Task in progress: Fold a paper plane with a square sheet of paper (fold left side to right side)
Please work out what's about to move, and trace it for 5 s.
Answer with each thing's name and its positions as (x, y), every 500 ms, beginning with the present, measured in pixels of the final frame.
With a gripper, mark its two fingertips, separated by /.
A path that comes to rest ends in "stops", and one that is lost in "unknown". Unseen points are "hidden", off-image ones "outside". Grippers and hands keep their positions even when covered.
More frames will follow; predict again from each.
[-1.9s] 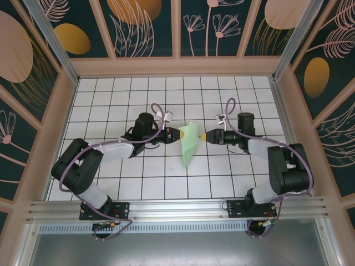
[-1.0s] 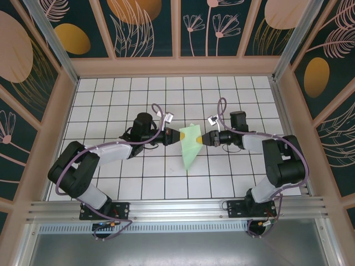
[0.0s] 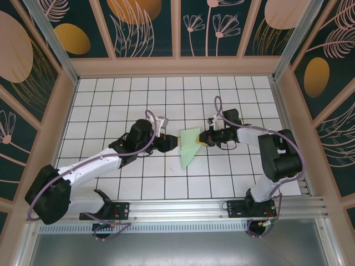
green folded paper: (190, 146) (190, 146) (190, 146) (190, 146) (191, 146) (195, 144) (203, 142) (205, 142) stops
robot's left gripper: (172, 138)/(178, 140) (185, 152)/(193, 155) (187, 152)/(198, 156) (183, 155)/(193, 158) (185, 156)/(190, 157) (189, 154)/(190, 154) (199, 152)/(199, 152) stops
robot's right gripper: (197, 141)/(197, 141) (197, 141)/(197, 141) (197, 141)/(197, 141) (196, 143)/(197, 143) (196, 143)/(196, 143) (200, 136)/(204, 139) (211, 136)/(217, 140) (219, 131)/(227, 137) (217, 138)/(221, 144) (215, 138)/(218, 144) (214, 139)/(217, 144)

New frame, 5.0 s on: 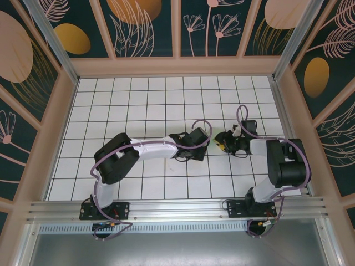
green folded paper: (206, 141) (206, 141) (204, 142) (202, 142) stops
robot's left gripper: (200, 154)/(200, 154) (200, 154)/(201, 154) (197, 148)/(204, 150) (193, 149)/(203, 152) (190, 150)/(199, 153) (190, 150)/(196, 152) (192, 151)/(194, 152) (195, 151)/(196, 151) (195, 151)/(196, 151) (198, 150)/(199, 150) (199, 150)/(200, 150)
robot's right gripper: (214, 139)/(217, 144) (212, 135)/(215, 138) (208, 137)/(208, 137) (203, 137)/(203, 137) (202, 137)/(202, 137) (201, 138)/(202, 138) (201, 138)/(201, 138) (203, 135)/(207, 138) (209, 134)/(216, 139) (203, 138)/(209, 142) (200, 138)/(206, 142)

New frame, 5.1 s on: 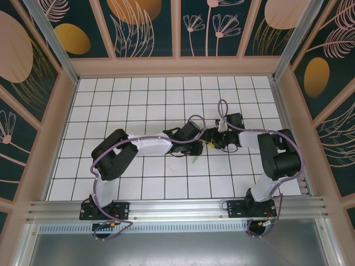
robot's left gripper: (199, 150)/(200, 150) (193, 150)/(202, 151) (186, 137)/(194, 137) (194, 137)/(198, 136) (198, 135)/(199, 135) stops
robot's right gripper: (200, 138)/(206, 142) (200, 138)/(206, 142) (200, 138)/(206, 142) (200, 138)/(206, 142) (200, 138)/(206, 142) (211, 137)/(214, 139) (213, 132)/(214, 133) (212, 129)/(213, 129) stops

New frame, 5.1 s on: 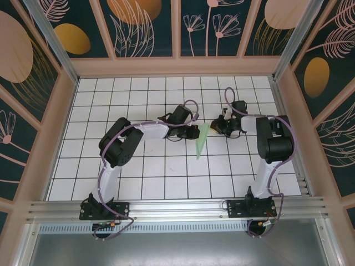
robot's left gripper: (198, 135)/(198, 135) (198, 134)/(199, 134) (199, 134)/(199, 134) (199, 134)/(199, 134) (199, 134)/(199, 134) (198, 134)/(199, 134) (189, 133)/(193, 134) (205, 143)/(210, 144) (204, 147)/(208, 147) (202, 149)/(206, 149) (200, 150)/(205, 151)
robot's right gripper: (210, 127)/(211, 128) (210, 127)/(211, 128) (206, 126)/(207, 127) (202, 131)/(203, 132) stops

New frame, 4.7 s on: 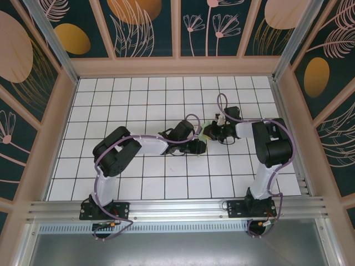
robot's left gripper: (201, 149)/(205, 149) (201, 151)/(205, 151) (202, 153)/(207, 154) (201, 160)/(205, 162) (198, 156)/(203, 158) (205, 147)/(210, 149) (204, 151)/(208, 153) stops
robot's right gripper: (203, 134)/(204, 135) (203, 134)/(203, 135) (203, 134)/(203, 135) (203, 134)/(203, 135) (203, 134)/(203, 135) (203, 134)/(203, 135) (202, 134)/(203, 135) (212, 126)/(212, 127) (206, 137)/(206, 138) (204, 136)/(204, 136) (204, 134)/(205, 134)

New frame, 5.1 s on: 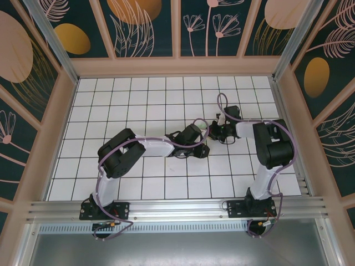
robot's left gripper: (203, 152)/(207, 153) (203, 152)/(207, 153) (203, 152)/(207, 153) (203, 152)/(207, 153) (203, 152)/(207, 153) (201, 154)/(205, 155) (198, 161)/(202, 163) (193, 155)/(198, 157) (202, 150)/(207, 152) (200, 155)/(205, 156) (200, 155)/(204, 156)
robot's right gripper: (205, 134)/(205, 134) (205, 128)/(206, 128) (209, 120)/(210, 121) (212, 120)/(213, 120) (203, 134)/(204, 134) (204, 136)/(204, 136) (203, 136)/(204, 136) (203, 134)/(204, 134) (203, 133)/(204, 133) (204, 131)/(204, 131) (206, 135)/(206, 135)

